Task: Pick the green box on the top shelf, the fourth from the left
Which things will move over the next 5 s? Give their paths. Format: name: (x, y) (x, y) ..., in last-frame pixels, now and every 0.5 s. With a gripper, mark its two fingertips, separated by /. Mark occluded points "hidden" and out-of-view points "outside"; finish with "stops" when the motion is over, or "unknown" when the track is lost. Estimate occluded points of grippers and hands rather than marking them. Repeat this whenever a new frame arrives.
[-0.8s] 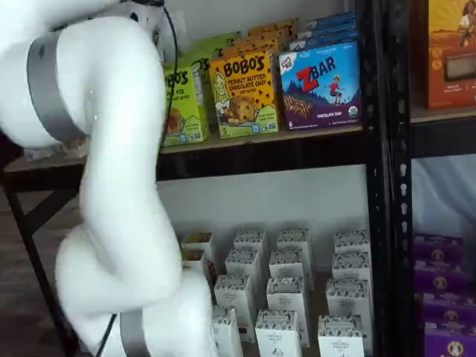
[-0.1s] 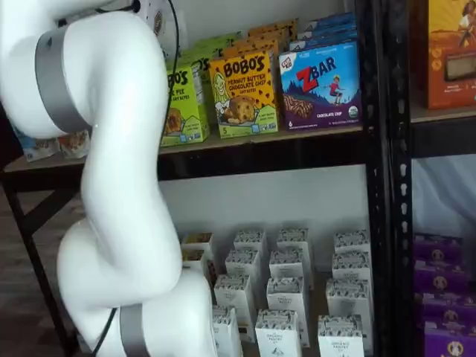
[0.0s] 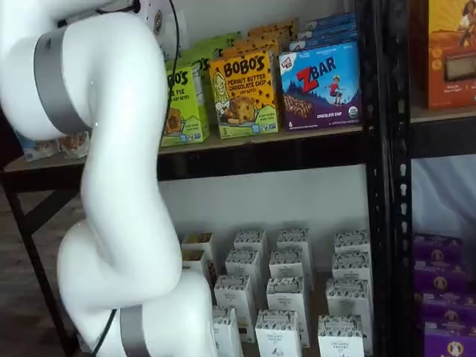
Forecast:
white gripper with black fingers: (141, 83)/(154, 74) (144, 80)/(156, 72) (150, 77)/(161, 70) (159, 78)/(170, 71) (166, 81)/(177, 75) (172, 85)/(181, 79) (175, 90)/(184, 83) (177, 94)/(186, 87) stops

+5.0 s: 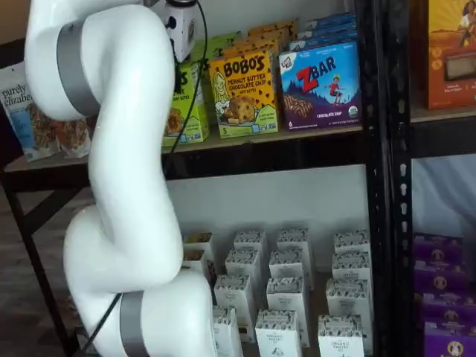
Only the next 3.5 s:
green Bobo's apple pie box: (177, 105) (177, 105) (177, 104) (173, 102) (167, 101) (166, 110) (165, 119) (164, 127)
white gripper with black fingers: (178, 94)/(184, 89) (177, 93)/(183, 89) (177, 92)/(182, 89) (173, 89)/(178, 85) (167, 87)/(173, 83) (167, 95)/(173, 91) (167, 104)/(173, 99) (167, 112)/(173, 107)

